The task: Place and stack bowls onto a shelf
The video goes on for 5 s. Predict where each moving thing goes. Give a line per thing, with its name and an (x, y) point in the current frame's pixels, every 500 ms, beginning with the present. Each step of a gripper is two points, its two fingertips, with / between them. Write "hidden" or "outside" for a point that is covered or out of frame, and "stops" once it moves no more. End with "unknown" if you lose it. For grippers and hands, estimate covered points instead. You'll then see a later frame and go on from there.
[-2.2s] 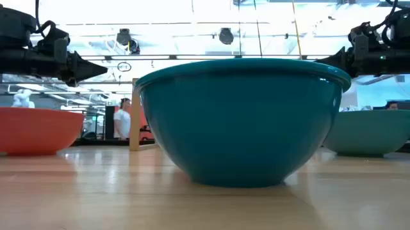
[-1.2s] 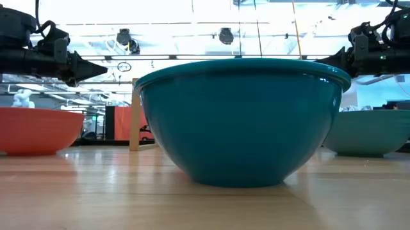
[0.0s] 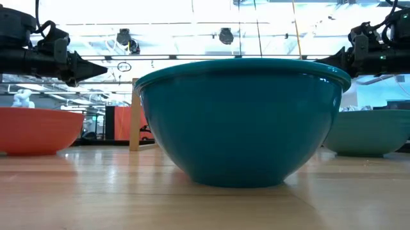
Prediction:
robot's left gripper: (108, 70)/(108, 70) (108, 68)/(108, 68) (109, 66)/(109, 66) (107, 54)/(107, 54) (103, 27)/(103, 27) (98, 9)/(98, 8) (104, 18)/(104, 18) (98, 14)/(98, 13) (79, 36)/(79, 36) (59, 61)/(57, 59) (61, 89)/(57, 88)
robot's right gripper: (308, 72)/(308, 72) (308, 72)/(308, 72) (308, 72)/(308, 72) (308, 72)/(308, 72) (308, 72)/(308, 72) (308, 72)/(308, 72) (308, 72)/(308, 72) (308, 72)/(308, 72) (308, 72)/(308, 72) (308, 72)/(308, 72) (309, 63)/(309, 63)

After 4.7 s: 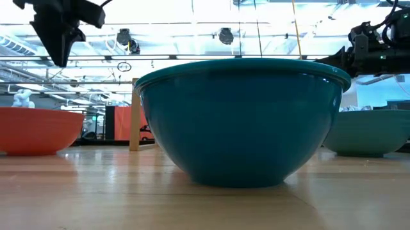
orange bowl: (29, 130) (29, 130) (29, 130) (29, 130) (31, 130) (34, 130) (37, 130) (69, 106) (109, 77) (148, 47) (159, 53)
robot's left gripper: (62, 70)/(59, 69) (63, 101)/(59, 101) (69, 107)/(66, 108) (65, 108)/(62, 107) (71, 119)/(68, 118) (68, 129)/(65, 128) (61, 128)/(61, 128) (78, 88)/(78, 88) (105, 48)/(105, 48) (143, 42)/(143, 42) (151, 58)/(151, 58)

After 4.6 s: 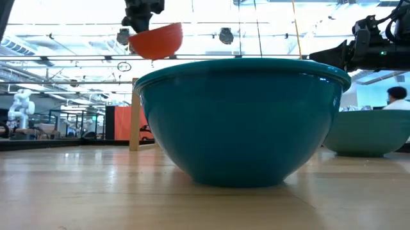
orange bowl: (156, 42) (160, 56) (163, 71) (165, 75) (171, 76) (173, 76) stops
robot's left gripper: (148, 43)/(148, 43) (150, 61)/(150, 61) (154, 73)/(154, 73) (158, 74)/(158, 74) (161, 74)/(162, 73) (164, 73)/(165, 73) (161, 69)/(162, 69) (145, 24)/(146, 23) (125, 1)/outside (105, 3)/(105, 0) (75, 23)/(75, 20)
robot's right gripper: (309, 63)/(309, 63) (309, 63)/(309, 63) (309, 63)/(309, 63) (309, 63)/(309, 63) (309, 63)/(309, 63) (309, 63)/(309, 63) (309, 63)/(309, 63) (309, 63)/(309, 64) (314, 33)/(314, 33) outside outside

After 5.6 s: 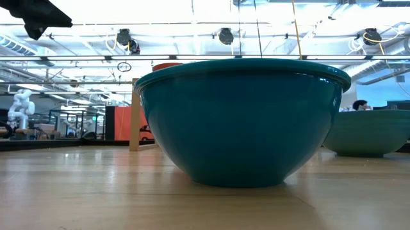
robot's left gripper: (73, 26)/(72, 22) (73, 26)/(72, 22) (72, 25)/(71, 21) (72, 24)/(70, 20) (72, 23)/(71, 19) (74, 17)/(73, 13) (74, 17)/(73, 13) (74, 17)/(73, 13) (74, 17)/(72, 13) (74, 17)/(72, 12) (76, 14)/(75, 9)
robot's right gripper: outside (347, 25)/(347, 26) (343, 47)/(343, 47) (336, 49)/(337, 52) (336, 73)/(339, 80) (368, 92)/(369, 97) (357, 105)/(356, 108) (349, 113)/(348, 116) (349, 118)/(347, 120) (357, 110)/(353, 113) (376, 123)/(371, 125)

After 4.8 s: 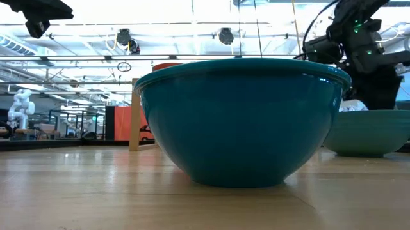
pale green bowl: (363, 132) (360, 132) (358, 132) (358, 132) (358, 132) (363, 124) (363, 94) (345, 40) (291, 26) (255, 37) (252, 62)
robot's left gripper: (74, 17)/(73, 12) (77, 9)/(76, 4) stops
robot's right gripper: (385, 126)/(380, 128) (376, 119)/(371, 122) (371, 121)/(367, 123) (350, 114)/(352, 118) (364, 133)/(366, 136) (363, 134)/(364, 134) (355, 120)/(355, 120) (340, 59)/(340, 59) (290, 40)/(290, 40) (263, 50)/(263, 50) (262, 73)/(262, 73)

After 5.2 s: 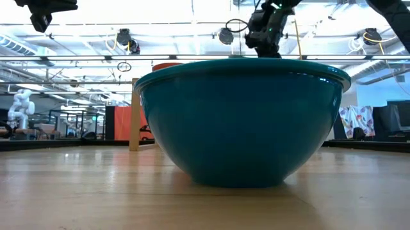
robot's left gripper: (78, 8)/(77, 3) (78, 7)/(77, 3) (79, 7)/(77, 3) (78, 7)/(77, 3) (78, 7)/(77, 2) (77, 9)/(75, 5) (83, 8)/(81, 3) outside outside stops
robot's right gripper: (259, 78)/(259, 78) (256, 84)/(256, 84) (255, 84)/(256, 85) (253, 75)/(254, 76) (264, 38)/(265, 38) outside outside (267, 40)/(262, 44) (261, 76)/(253, 77) (251, 103)/(243, 101) (243, 135)/(234, 131)

